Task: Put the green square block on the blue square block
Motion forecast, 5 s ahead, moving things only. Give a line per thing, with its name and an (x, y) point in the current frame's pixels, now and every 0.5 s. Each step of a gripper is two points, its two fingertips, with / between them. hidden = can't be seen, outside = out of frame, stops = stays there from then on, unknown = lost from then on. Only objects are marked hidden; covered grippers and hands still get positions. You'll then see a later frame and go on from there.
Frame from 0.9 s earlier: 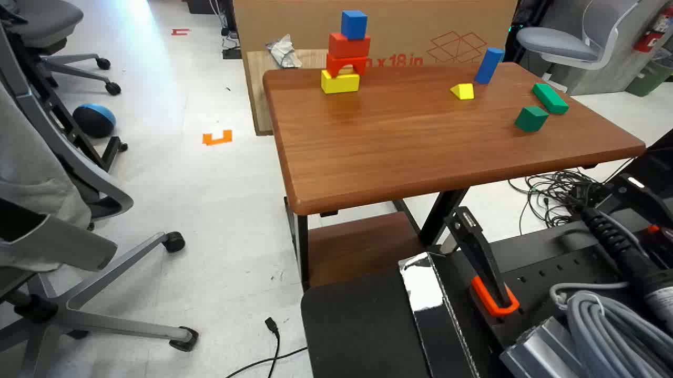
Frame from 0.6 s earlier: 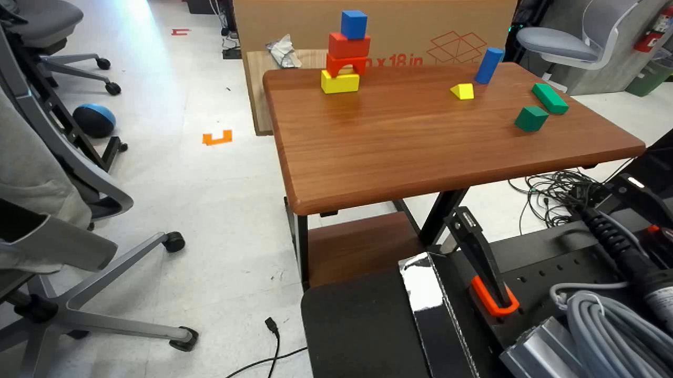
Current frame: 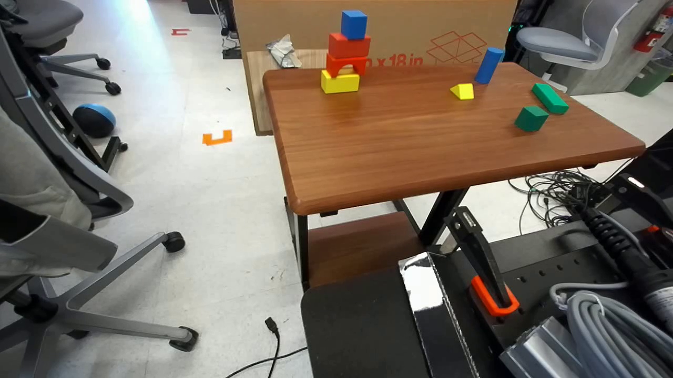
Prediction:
green cube block: (531, 119) (531, 119) (531, 119) (531, 119) (531, 119) (531, 118) (532, 117) (528, 47) hidden hidden hidden
black robot gripper: outside outside outside (542, 59)/(592, 68) (527, 84)/(576, 89) (518, 106)/(559, 103) (518, 117)/(547, 107) (512, 51)/(537, 44) outside outside outside

